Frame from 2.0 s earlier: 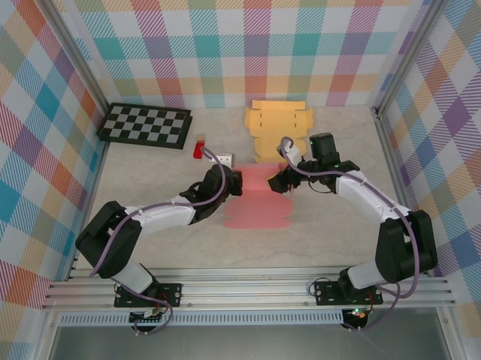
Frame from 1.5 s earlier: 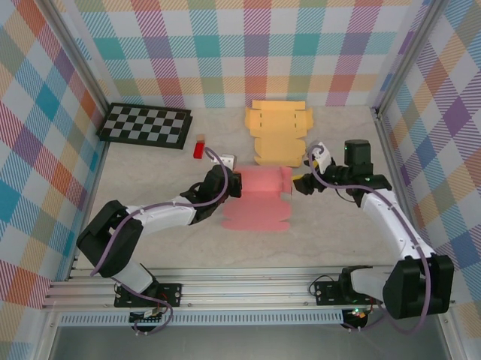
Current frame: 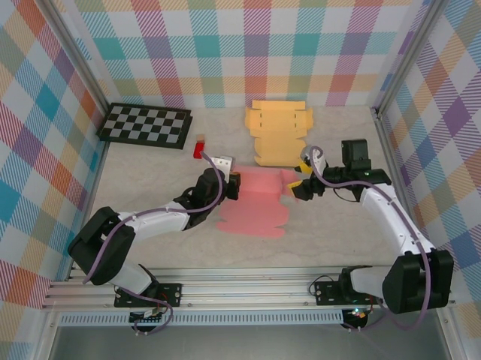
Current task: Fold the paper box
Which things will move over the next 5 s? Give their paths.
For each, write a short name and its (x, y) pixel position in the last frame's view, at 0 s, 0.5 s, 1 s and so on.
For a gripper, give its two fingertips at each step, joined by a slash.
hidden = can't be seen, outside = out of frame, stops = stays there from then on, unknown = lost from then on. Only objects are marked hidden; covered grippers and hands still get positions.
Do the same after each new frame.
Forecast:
pink paper box: (256, 201) (254, 196) (252, 197) (250, 199) (251, 198) (251, 197) (253, 194) (254, 191) (254, 189) stops
robot's left gripper: (236, 174)/(237, 174) (232, 170)/(233, 170) (230, 169)/(230, 170) (233, 170)/(234, 170) (238, 169)/(239, 170) (236, 168)/(236, 168) (232, 168)/(233, 168) (230, 168)/(231, 168) (227, 171)/(228, 171) (222, 172)/(223, 172) (220, 174)/(221, 174)
robot's right gripper: (288, 187)/(295, 170) (301, 185)/(312, 170) (310, 180)/(324, 166) (292, 188)/(301, 173) (282, 189)/(289, 174) (270, 187)/(278, 173) (266, 180)/(276, 170) (267, 172)/(274, 168) (268, 166)/(271, 165) (259, 165)/(267, 163) (256, 167)/(264, 165)

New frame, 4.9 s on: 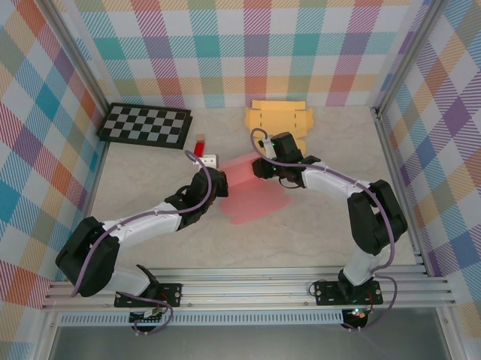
pink paper box: (250, 188) (250, 190) (248, 189) (247, 187) (249, 188) (248, 192) (243, 193) (243, 193) (243, 193) (241, 193) (234, 189)
robot's left gripper: (220, 174)/(221, 174) (218, 178)/(219, 178) (216, 178)/(217, 178) (216, 175)/(217, 175) (219, 175)/(220, 175) (220, 176)/(221, 176) (216, 177)/(216, 177) (215, 178)/(216, 178) (214, 177)/(214, 177) (211, 177)/(211, 177) (202, 178)/(202, 177)
robot's right gripper: (256, 166)/(263, 164) (257, 172)/(259, 171) (252, 171)/(263, 169) (251, 162)/(263, 160) (258, 162)/(260, 162) (259, 165)/(272, 163) (256, 180)/(269, 177) (257, 178)/(258, 178) (256, 178)/(270, 175) (266, 176)/(283, 173) (265, 194)/(280, 199)

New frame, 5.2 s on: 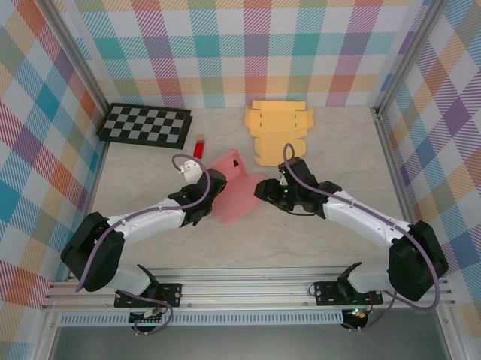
pink paper box: (231, 187) (238, 186) (259, 179) (283, 170) (288, 174) (276, 187) (276, 189) (275, 189) (276, 191) (274, 196) (271, 199)
robot's left gripper: (200, 178)/(201, 178) (195, 184)/(210, 177) (189, 173)/(214, 168) (186, 171)/(211, 174) (206, 187)/(227, 188) (225, 196)/(242, 195) (244, 183)/(256, 184) (251, 182)/(251, 182) (249, 181)/(250, 181) (239, 192)/(251, 189) (241, 200)/(252, 196)
robot's right gripper: (256, 193)/(268, 199) (260, 190)/(261, 190) (273, 161)/(274, 161) (294, 158)/(294, 157) (305, 184)/(305, 185) (300, 198)/(300, 199) (297, 204)/(298, 204) (295, 206)/(295, 207) (294, 205)/(295, 206) (295, 211)/(295, 211) (291, 216)/(291, 216)

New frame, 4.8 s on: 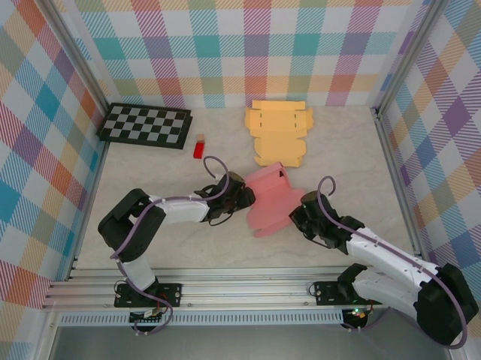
pink paper box: (272, 200) (270, 198) (268, 196) (262, 189) (262, 190) (261, 196) (261, 197) (259, 196) (253, 193) (251, 192) (248, 198)
robot's left gripper: (240, 201)/(251, 197) (245, 197)/(253, 195) (247, 196)/(252, 194) (243, 190)/(244, 189) (241, 191)/(244, 190) (229, 188)/(246, 185) (224, 190)/(239, 192) (229, 190)/(243, 191) (232, 177)/(233, 177) (228, 177)/(229, 177) (225, 174)/(226, 174)
robot's right gripper: (293, 215)/(293, 215) (288, 214)/(289, 215) (285, 214)/(286, 215) (278, 209)/(278, 209) (278, 209)/(278, 210) (281, 214)/(281, 214) (281, 214)/(282, 215) (279, 215)/(280, 216) (272, 211)/(272, 212) (264, 210)/(265, 210) (290, 199)/(304, 209)

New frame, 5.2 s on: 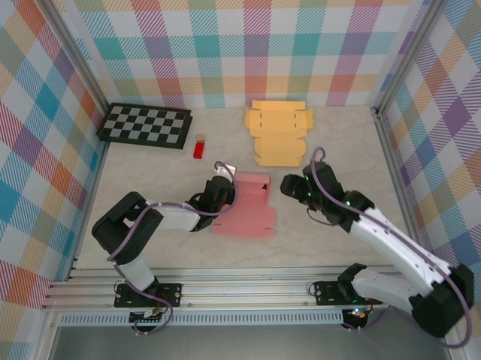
pink paper box: (245, 205) (245, 208) (248, 213) (249, 215) (250, 215) (249, 213) (247, 209) stops
robot's left gripper: (227, 179)/(228, 179) (232, 177)/(232, 177) (236, 182)/(236, 183) (232, 183)/(244, 189) (222, 187)/(235, 196) (229, 190)/(240, 198) (237, 185)/(238, 185) (234, 181)/(239, 183) (220, 184)/(232, 187) (222, 178)/(232, 181) (221, 167)/(231, 163)
robot's right gripper: (285, 183)/(303, 191) (266, 181)/(276, 183) (272, 186)/(281, 189) (275, 190)/(281, 192) (278, 190)/(284, 192) (278, 190)/(285, 192) (276, 190)/(282, 192) (273, 186)/(279, 189) stops

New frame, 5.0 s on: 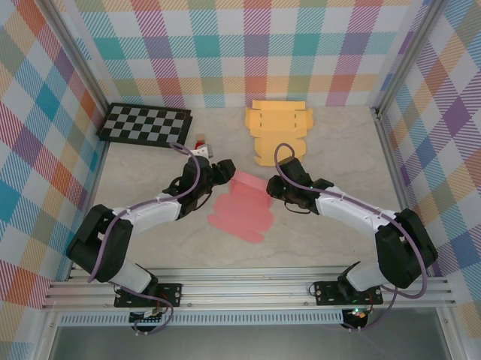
pink paper box: (243, 206) (244, 207) (244, 206) (243, 206) (243, 208) (243, 208) (243, 205) (243, 199) (243, 200) (244, 199) (247, 193)
robot's left gripper: (221, 167)/(231, 163) (228, 176)/(234, 171) (232, 172)/(233, 171) (232, 171)/(232, 171) (201, 200)/(208, 195) (198, 238)/(208, 231) (209, 241)/(222, 232) (212, 227)/(222, 218) (212, 224)/(222, 210) (223, 217)/(231, 208) (227, 198)/(227, 198)
robot's right gripper: (270, 187)/(277, 189) (269, 187)/(275, 189) (270, 185)/(275, 186) (269, 187)/(274, 188) (271, 189)/(276, 191) (270, 189)/(276, 190) (272, 185)/(278, 187) (276, 183)/(281, 185) (277, 184)/(282, 186) (277, 185)/(282, 186) (283, 193)/(295, 196)

